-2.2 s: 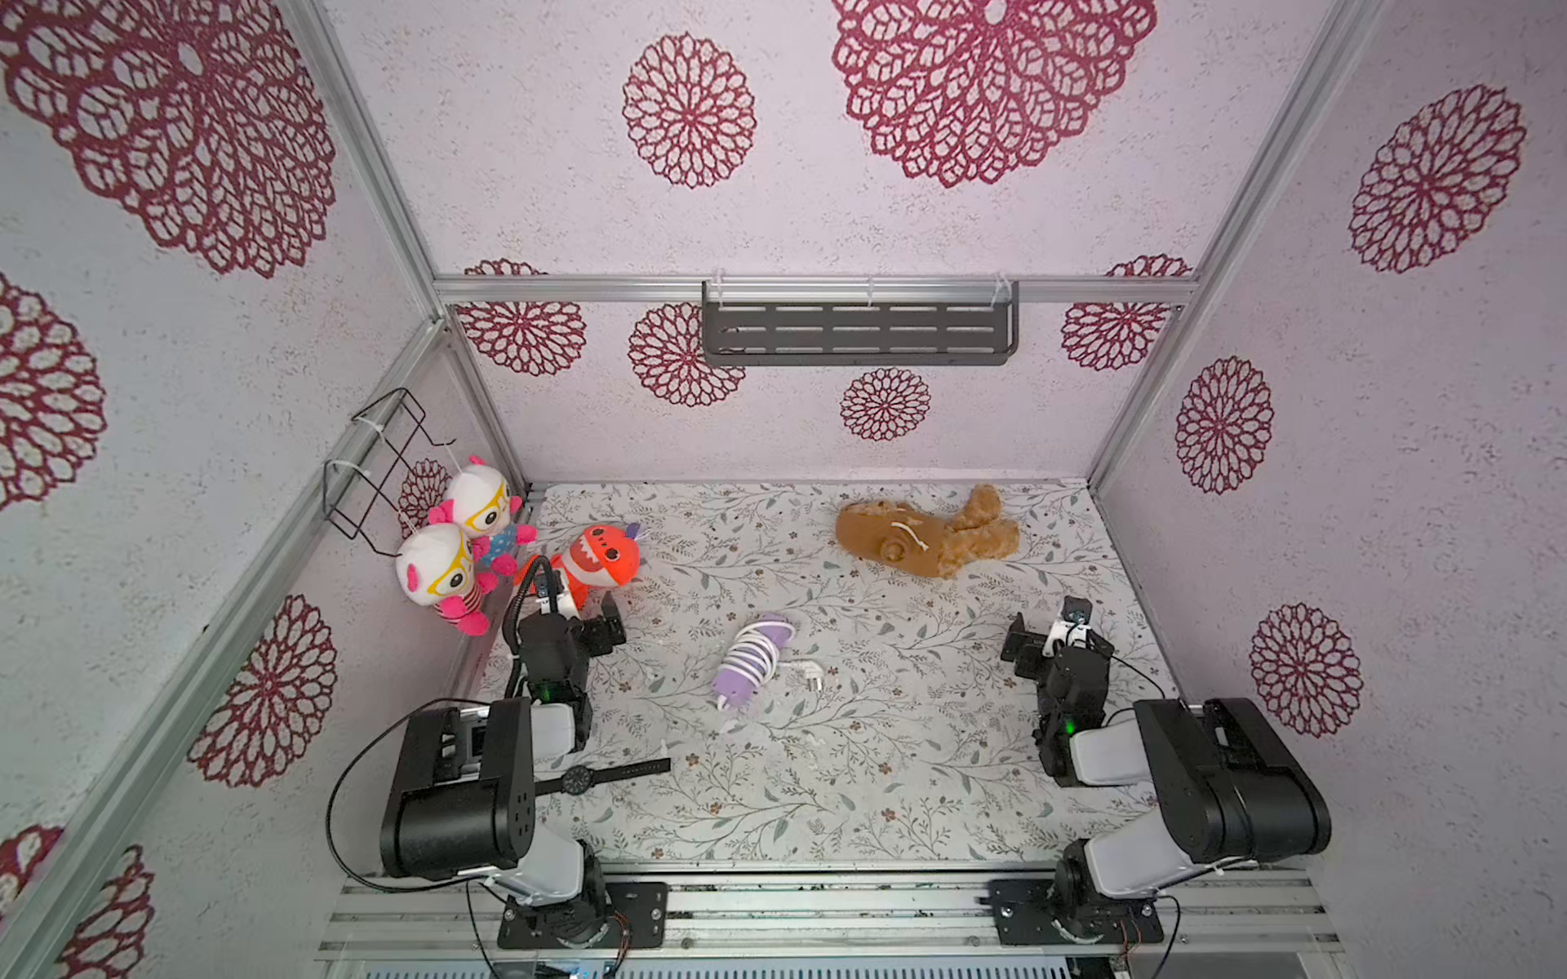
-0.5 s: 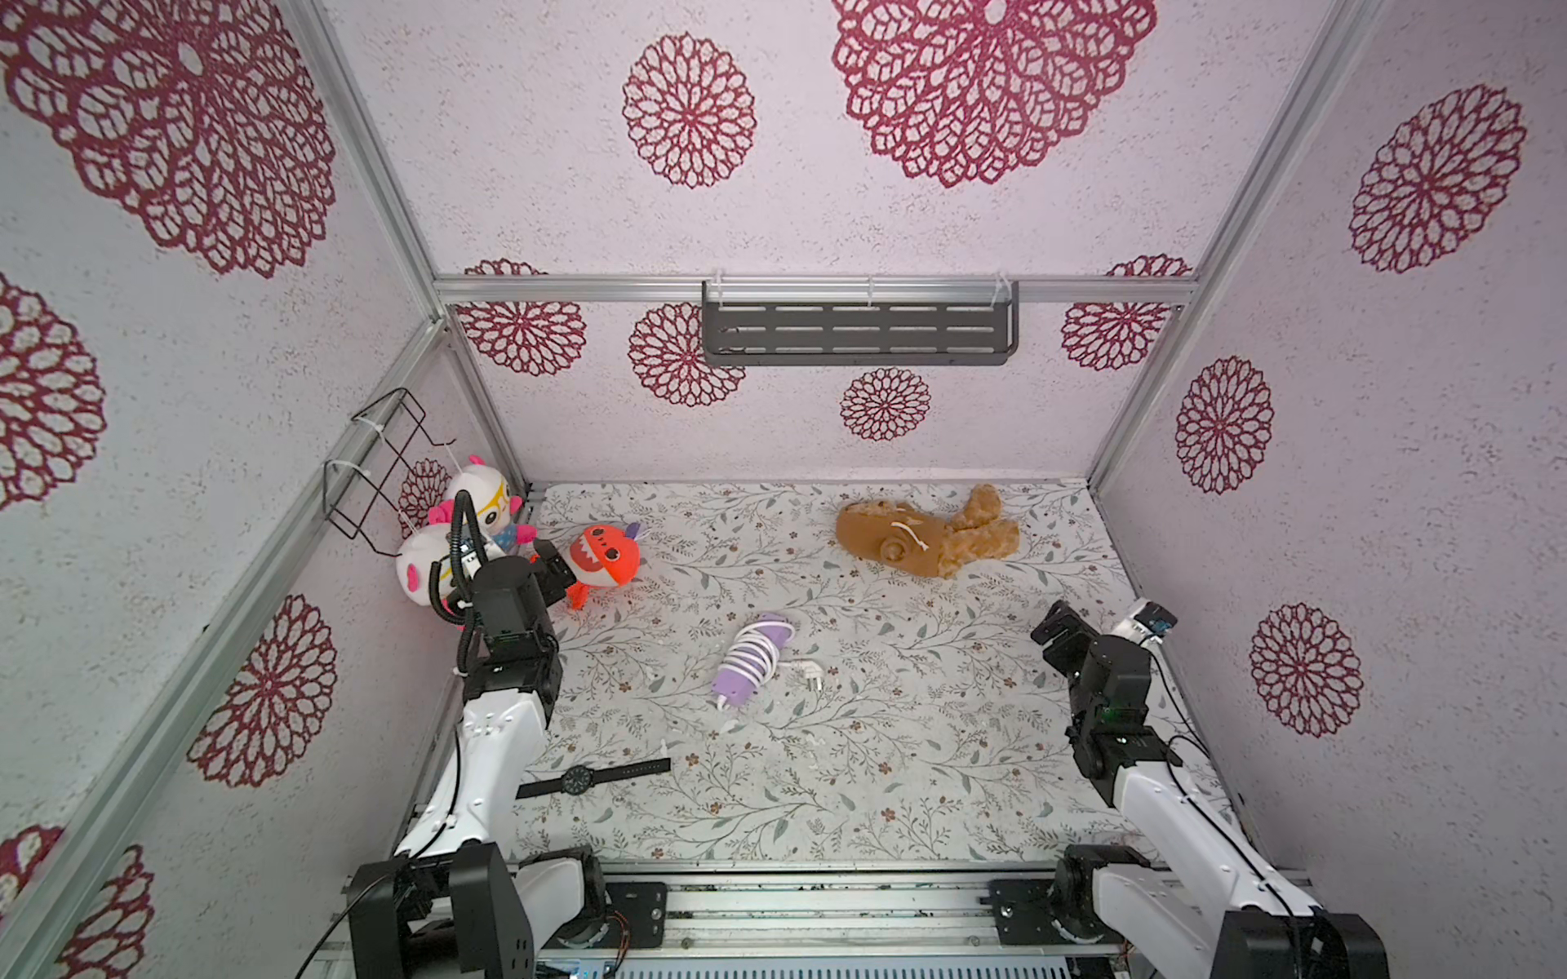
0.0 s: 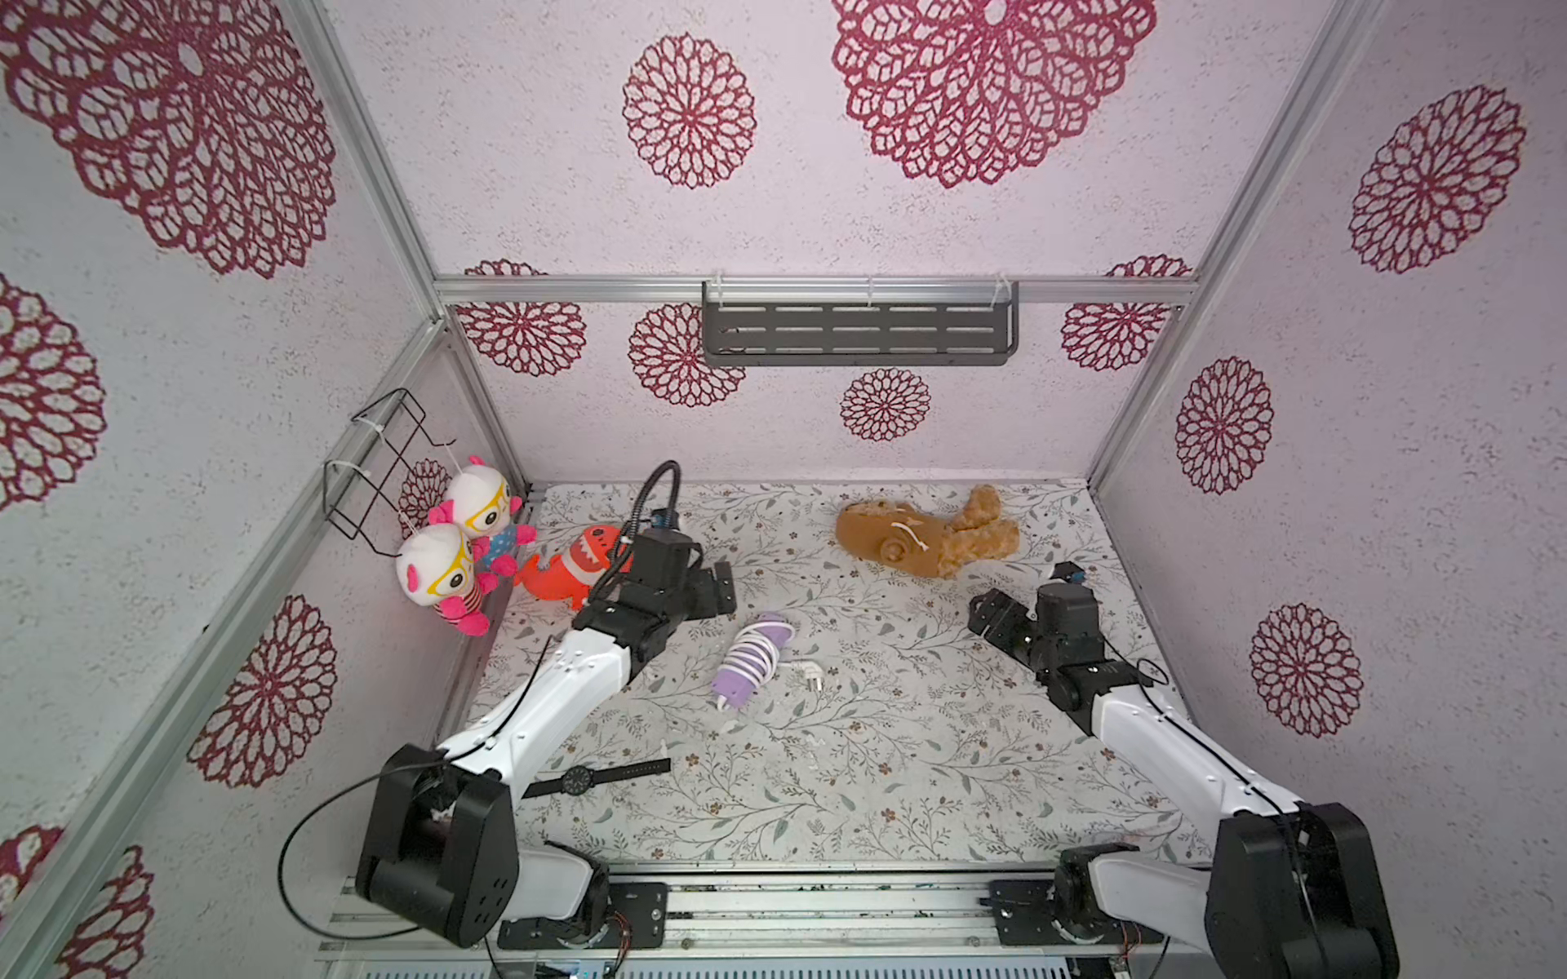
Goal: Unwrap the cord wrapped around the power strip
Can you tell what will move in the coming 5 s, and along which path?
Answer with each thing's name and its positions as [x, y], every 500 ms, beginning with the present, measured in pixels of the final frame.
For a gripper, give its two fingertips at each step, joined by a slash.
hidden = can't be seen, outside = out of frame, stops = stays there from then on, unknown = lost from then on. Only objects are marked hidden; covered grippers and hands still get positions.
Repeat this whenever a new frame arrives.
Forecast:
purple power strip: [752, 661] [752, 661] [752, 661] [752, 661] [752, 661] [757, 640] [770, 619] [786, 624] [809, 618] [828, 595] [833, 592]
white power cord: [761, 658] [761, 658] [761, 658] [761, 658] [761, 658] [765, 634] [775, 608] [793, 613] [813, 605] [829, 580] [835, 577]
robot's left gripper: [666, 584]/[726, 575] [714, 626]/[770, 632] [723, 648]/[777, 656] [727, 656]/[781, 669] [728, 661]/[774, 675] [731, 659]/[766, 676] [761, 587]/[791, 617] [776, 589]/[799, 629] [797, 613]/[814, 659] [821, 589]/[842, 632] [824, 586]/[845, 628]
robot's right gripper: [973, 602]/[1017, 631] [946, 613]/[993, 639] [955, 612]/[1003, 640] [950, 615]/[998, 644] [946, 613]/[994, 642] [949, 609]/[998, 636] [916, 572]/[965, 577] [908, 569]/[951, 569] [867, 636]/[900, 608] [826, 626]/[859, 587] [791, 612]/[811, 585]

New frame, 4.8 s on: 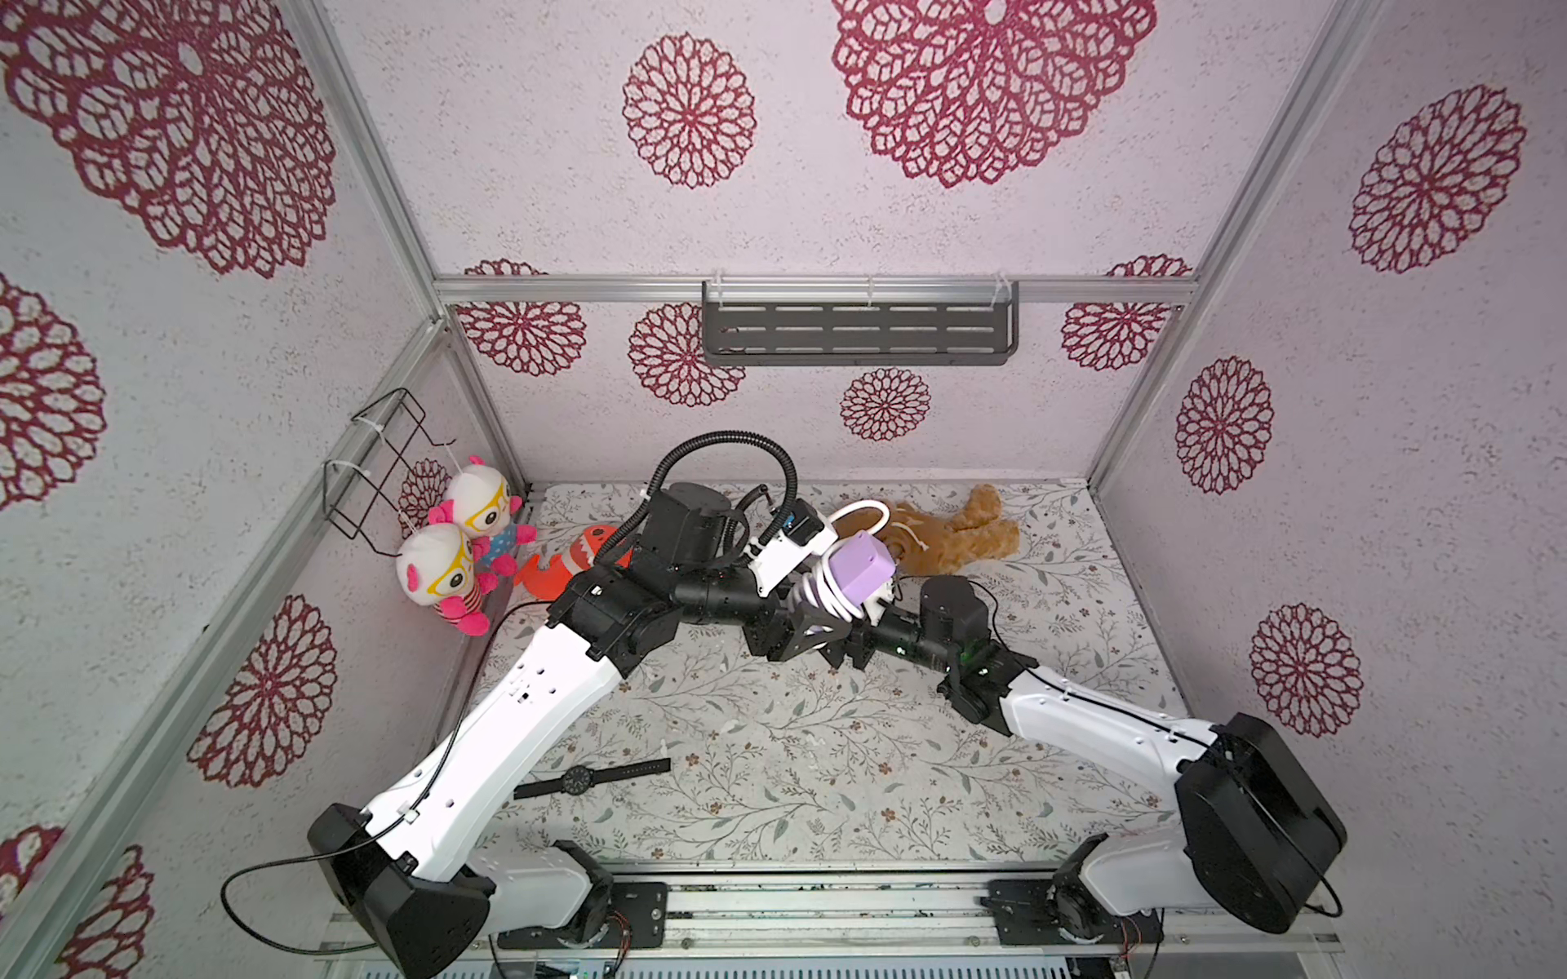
purple power strip: [832, 592] [835, 592] [828, 608] [835, 609] [832, 627] [810, 683] [810, 609] [794, 543] [784, 479] [831, 523] [837, 551]
white power cord: [835, 575] [835, 580] [828, 601] [835, 605] [842, 612] [857, 634] [854, 627] [832, 592] [782, 540] [808, 570] [820, 582]
robot's left gripper: [825, 585]/[845, 627] [829, 586]/[849, 627] [823, 607]/[840, 648] [839, 604]/[850, 640] [837, 622]/[848, 655] [799, 676]/[823, 703] [800, 604]/[826, 637] [777, 541]/[812, 576] [762, 470]/[805, 505] [825, 523]/[852, 561] [833, 546]/[854, 586]
robot's right gripper: [793, 622]/[819, 588] [807, 584]/[808, 583] [846, 568]/[872, 547] [808, 593]/[838, 563] [863, 542]/[866, 540] [901, 505]/[905, 502] [960, 614]/[982, 612] [909, 651]/[948, 621] [893, 660]/[933, 642] [811, 568]/[842, 537] [810, 532]/[813, 529]

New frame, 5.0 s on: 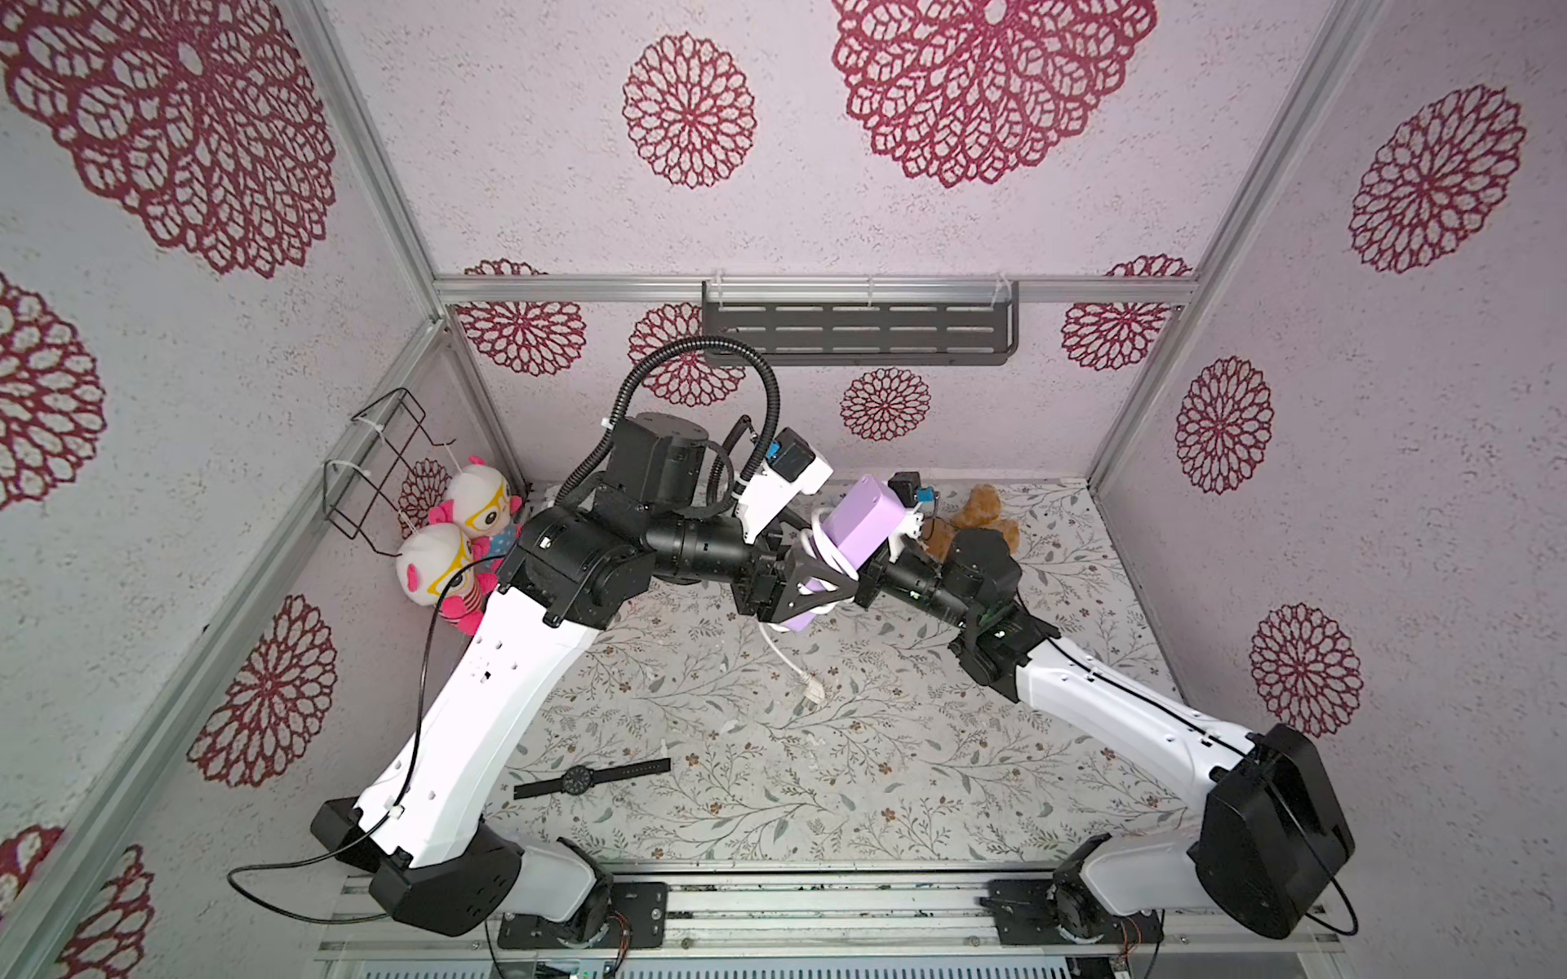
purple power strip: [837, 553] [835, 631] [815, 617] [815, 582] [805, 561] [811, 568] [828, 588] [833, 593] stops
white power cord: [820, 583] [845, 600] [854, 595] [863, 608] [871, 603] [880, 615] [887, 637] [890, 639] [893, 643] [890, 652] [889, 657]
robot's left gripper: [832, 549]/[852, 588] [829, 626]/[848, 665] [804, 615]/[834, 649] [802, 578]/[835, 612] [789, 551]/[824, 587] [799, 559]/[830, 598] [816, 582]/[843, 625] [822, 582]/[848, 626] [828, 581]/[852, 626] [817, 571]/[856, 634] [763, 557]/[806, 616]
robot's right gripper: [814, 531]/[815, 529] [875, 498]/[878, 496] [913, 544]/[916, 540] [900, 654]/[904, 651] [907, 615]/[953, 587] [898, 551]/[933, 566] [886, 543]/[912, 571] [880, 543]/[902, 571] [867, 555]/[876, 571] [868, 566]/[874, 578] [877, 564]/[882, 577]

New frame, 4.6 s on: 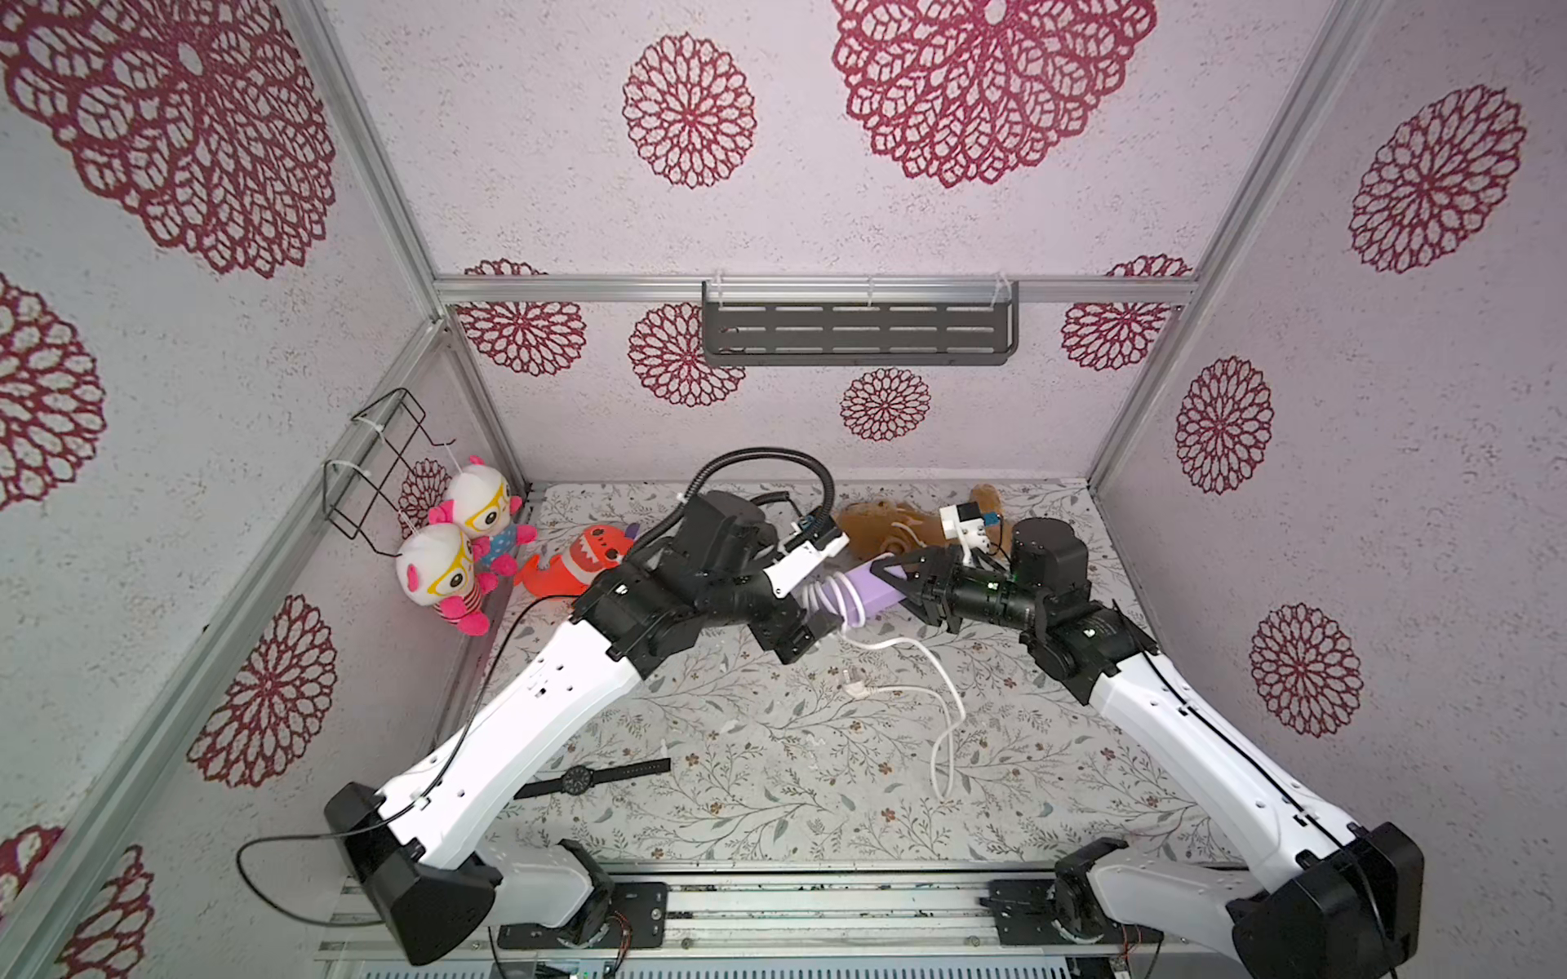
purple power strip: [842, 595] [842, 593] [842, 588] [842, 581] [841, 574] [837, 549] [837, 533] [830, 553] [816, 574] [805, 525] [801, 516]
white power cord: [889, 658] [889, 657] [886, 654] [881, 649] [877, 644] [870, 628] [871, 607] [868, 581] [866, 561] [882, 594] [876, 604]
robot's left gripper: [797, 562]/[839, 623] [777, 560]/[815, 619] [811, 582]/[834, 625] [812, 583]/[832, 623] [813, 579]/[829, 615] [802, 557]/[820, 593] [805, 537]/[823, 574] [803, 571]/[818, 608] [777, 587]/[799, 618] [770, 541]/[797, 573] [766, 524]/[794, 559]
robot's right gripper: [873, 567]/[879, 580] [877, 564]/[882, 577] [877, 550]/[882, 563] [873, 549]/[878, 562] [874, 542]/[878, 555] [919, 618]/[962, 587] [880, 634]/[898, 618] [911, 522]/[914, 521] [948, 484]/[951, 483] [926, 617]/[953, 610] [887, 527]/[912, 525]

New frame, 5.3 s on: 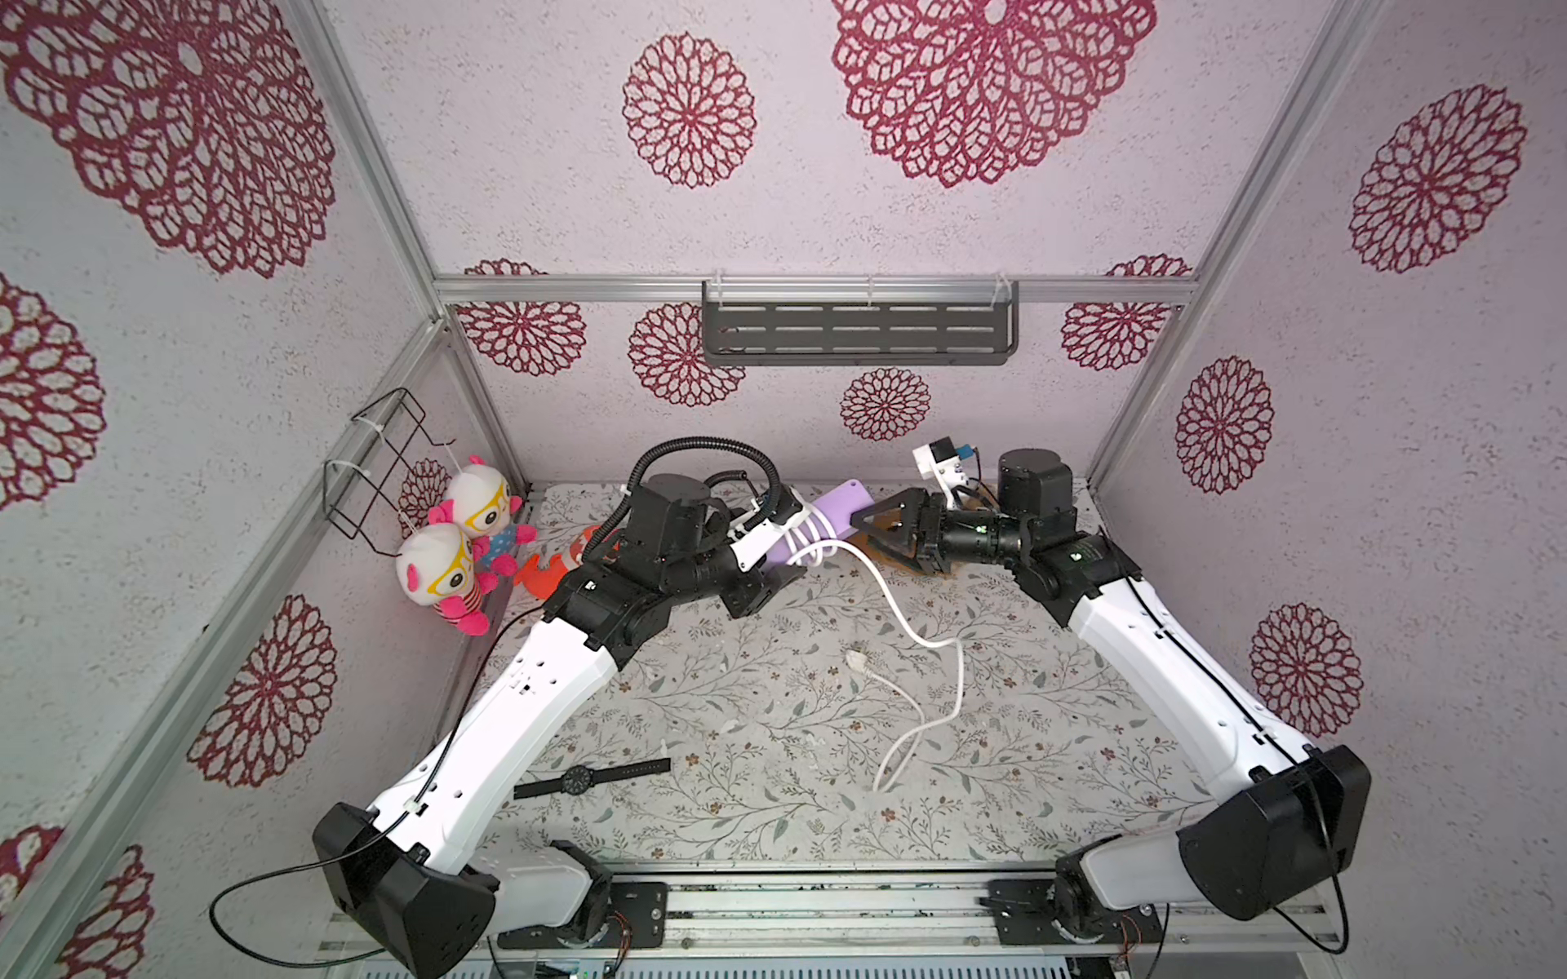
purple power strip: [813, 526] [820, 536] [815, 543] [815, 538] [806, 541] [806, 541] [806, 543] [806, 530] [806, 504] [810, 509] [813, 570]
white power cord: [879, 627] [884, 636] [884, 658] [877, 658] [864, 663] [823, 668] [816, 666] [813, 659] [813, 646] [813, 646] [837, 617]
robot's left gripper: [779, 534]/[804, 572] [792, 543]/[814, 581] [729, 532]/[777, 593] [750, 522]/[783, 572] [762, 534]/[793, 587] [766, 548]/[788, 585] [767, 550]/[787, 581] [762, 541]/[785, 568] [771, 521]/[795, 545] [775, 527]/[797, 552] [771, 583]/[789, 609]
robot's right gripper: [854, 518]/[869, 538] [846, 514]/[848, 525] [846, 512]/[846, 526] [842, 511]/[843, 525] [836, 515]/[837, 528] [833, 516]/[834, 529] [831, 514]/[831, 527] [902, 528]/[928, 526] [799, 621]/[827, 598] [790, 571]/[792, 569] [878, 495]/[881, 493]

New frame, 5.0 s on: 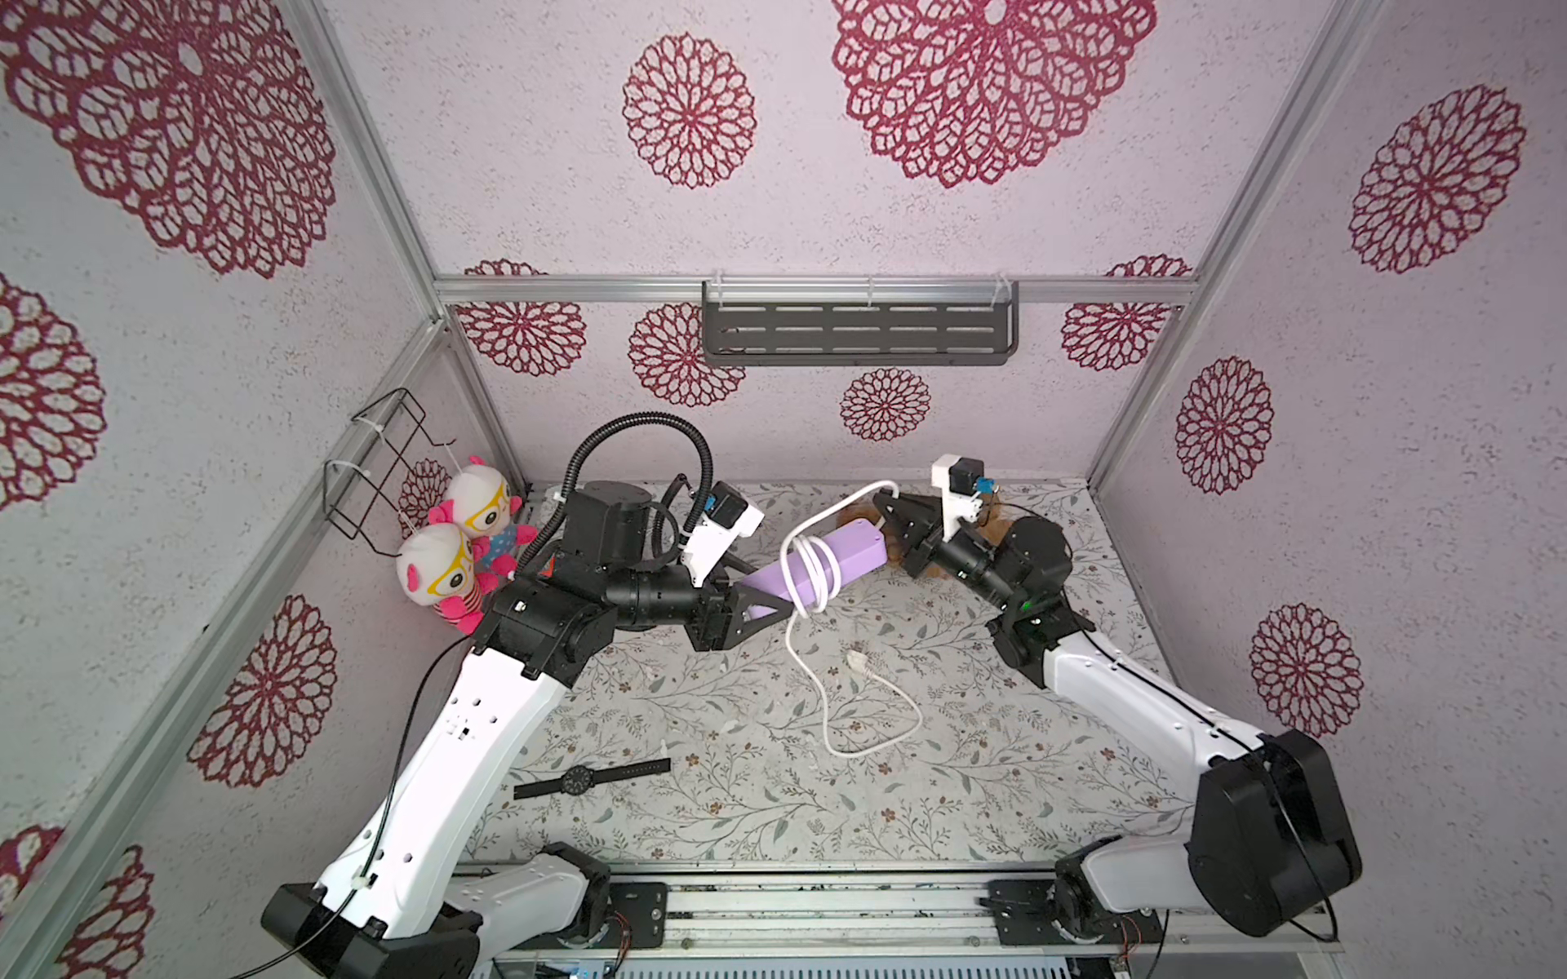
purple power strip: [813, 570] [776, 575] [753, 549] [745, 580] [731, 515] [770, 458] [785, 494] [790, 498] [803, 511] [812, 534] [764, 538]
white power cord: [837, 617] [847, 622] [863, 592] [883, 552] [907, 519] [961, 477] [897, 581] [870, 590] stops
robot's left gripper: [771, 583]/[789, 609] [738, 590]/[765, 608] [745, 554]/[769, 579] [739, 637]/[762, 657] [675, 538]/[711, 555] [741, 481]/[771, 501] [742, 523]/[771, 541] [749, 522]/[777, 537] [769, 534]/[790, 554] [781, 564]/[797, 586] [730, 564]/[762, 577]
robot's right gripper: [878, 495]/[881, 493] [916, 530]/[920, 527] [910, 539]/[913, 539] [981, 393]/[985, 394] [1052, 515]/[1057, 515] [1190, 390]/[1198, 389] [996, 613]/[1051, 604] [876, 577]/[913, 538] [831, 551]/[851, 521] [873, 452]/[876, 449] [894, 518]/[898, 515]

